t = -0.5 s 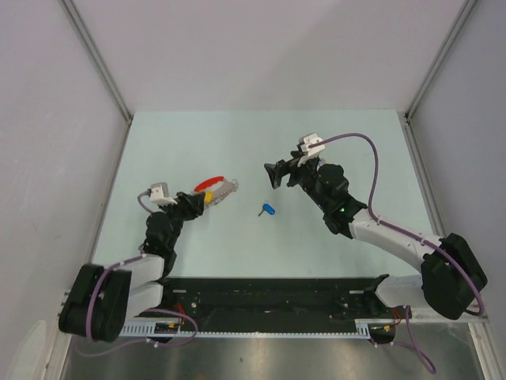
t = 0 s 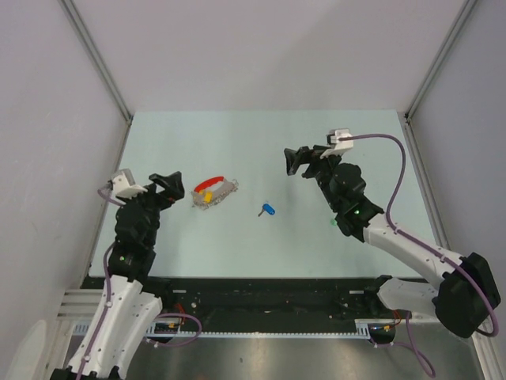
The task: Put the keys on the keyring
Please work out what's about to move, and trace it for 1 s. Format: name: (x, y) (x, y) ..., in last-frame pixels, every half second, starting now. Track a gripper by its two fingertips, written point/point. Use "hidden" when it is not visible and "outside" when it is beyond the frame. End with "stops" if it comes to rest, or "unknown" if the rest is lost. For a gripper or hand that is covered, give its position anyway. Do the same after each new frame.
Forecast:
robot's left gripper: (155, 183)/(178, 172) (119, 193)/(149, 181) (113, 205)/(143, 193)
robot's right gripper: (286, 149)/(313, 146) (315, 156)/(344, 156) (339, 178)/(370, 177)

